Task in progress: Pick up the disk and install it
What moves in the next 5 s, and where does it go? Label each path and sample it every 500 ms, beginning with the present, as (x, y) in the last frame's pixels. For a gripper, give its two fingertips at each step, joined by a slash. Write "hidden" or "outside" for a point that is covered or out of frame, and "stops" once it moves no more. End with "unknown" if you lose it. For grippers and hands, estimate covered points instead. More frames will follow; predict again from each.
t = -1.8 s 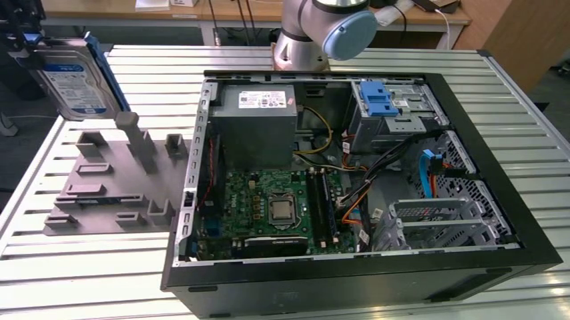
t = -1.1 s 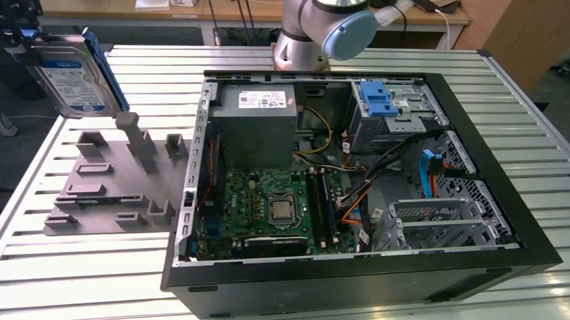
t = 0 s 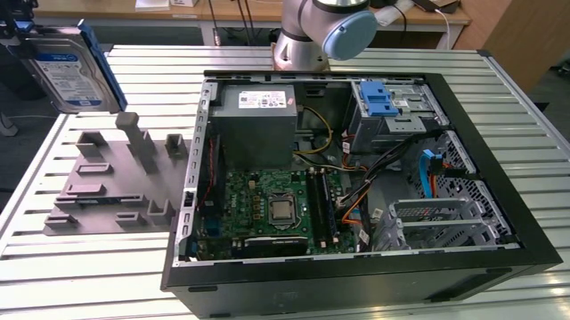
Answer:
hard disk in blue caddy: (72, 70) (71, 68) (70, 65) (69, 63) (67, 61) (66, 59) (64, 57) (63, 54) (62, 52) (60, 50) (59, 47)
gripper: (43, 51)/(34, 62) (41, 49)/(32, 59) (40, 46)/(31, 57) (38, 44)/(29, 55) (37, 42)/(28, 53) (35, 39)/(26, 50) (33, 37)/(24, 47) (31, 34)/(22, 45) (30, 32)/(20, 42) (28, 29)/(19, 40) (26, 27)/(17, 37)

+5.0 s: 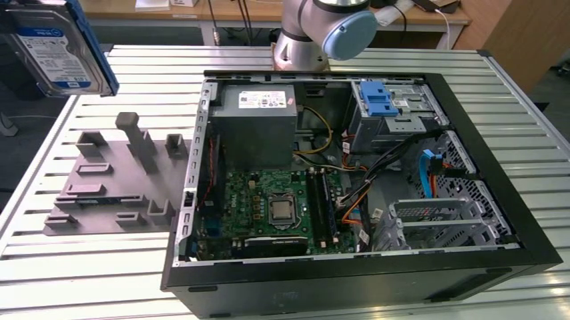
hard disk in blue caddy: (59, 47) (58, 44) (56, 42) (55, 40) (53, 37) (53, 36) stops
gripper: (26, 27)/(17, 37) (25, 24)/(15, 34) (22, 21)/(12, 31) (20, 17)/(10, 28) (19, 14)/(8, 25) (17, 12)/(6, 22) (15, 9)/(4, 19) (14, 8)/(4, 19) (16, 8)/(5, 18) stops

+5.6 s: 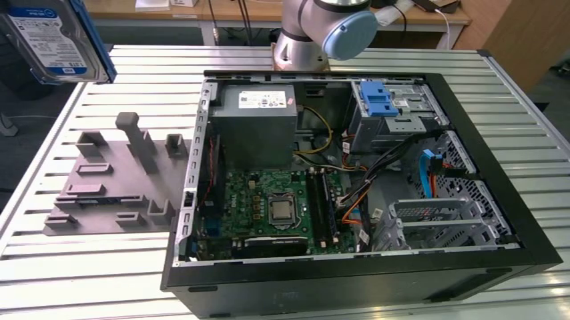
hard disk in blue caddy: (53, 32) (52, 28) (51, 26) (52, 26) (55, 26) (58, 25) (62, 25) (65, 25) (68, 25) (72, 25) (75, 25)
gripper: (19, 8)/(8, 18) (14, 1)/(3, 11) (14, 0)/(3, 10) (15, 0)/(4, 10) (18, 0)/(7, 10) (22, 0)/(11, 10) (26, 0)/(16, 10) (31, 0)/(20, 10) (35, 0)/(25, 10) (41, 0)/(31, 10) (42, 0)/(32, 10)

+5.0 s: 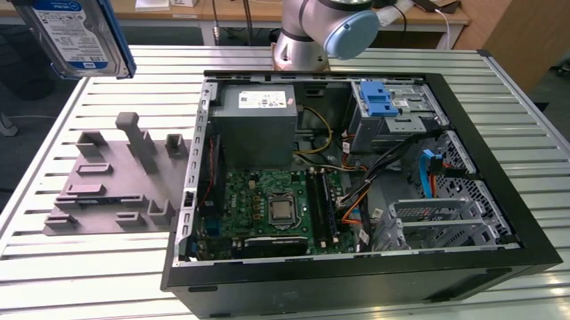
hard disk in blue caddy: (75, 25) (74, 26) (73, 28) (73, 29) (72, 30) (75, 30) (79, 30) (84, 30) (89, 31) stops
gripper: (42, 0)/(32, 10) (42, 0)/(32, 10) (41, 1)/(31, 12) (39, 3)/(29, 14) (38, 4)/(28, 15) (41, 5)/(31, 15) (46, 5)/(36, 15) (51, 5)/(41, 15) (56, 5)/(47, 15) (61, 5)/(52, 15) (62, 5)/(53, 15)

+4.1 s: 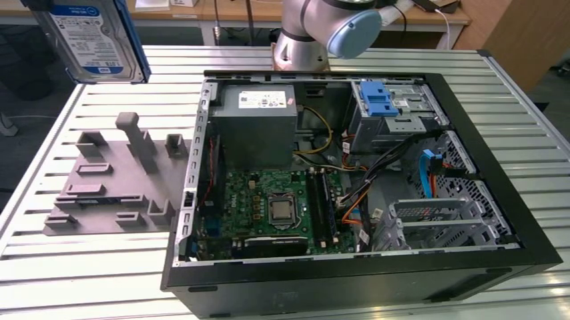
hard disk in blue caddy: (90, 31) (90, 32) (91, 33) (91, 34) (92, 35) (97, 35) (101, 35) (104, 36) (105, 38) (108, 40) (111, 41)
gripper: (57, 5)/(48, 15) (62, 5)/(53, 15) (62, 5)/(53, 15) (61, 6)/(52, 17) (60, 8)/(51, 19) (64, 8)/(55, 19) (69, 9)/(60, 19) (73, 9)/(64, 20) (72, 11)/(64, 22) (74, 12)/(65, 23) (79, 13)/(70, 24)

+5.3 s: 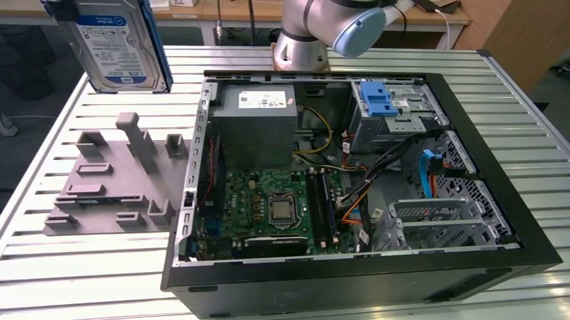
hard disk in blue caddy: (114, 41) (118, 42) (119, 42) (119, 42) (119, 42) (120, 43) (122, 44) (127, 44) (133, 45) (140, 45) (147, 46)
gripper: (82, 14)/(73, 25) (86, 14)/(78, 25) (88, 14)/(80, 26) (88, 14)/(80, 26) (89, 14)/(81, 26) (88, 16)/(79, 27) (89, 17)/(81, 28) (94, 17)/(87, 29) (101, 17)/(93, 29) (109, 18)/(101, 29) (116, 18)/(109, 29)

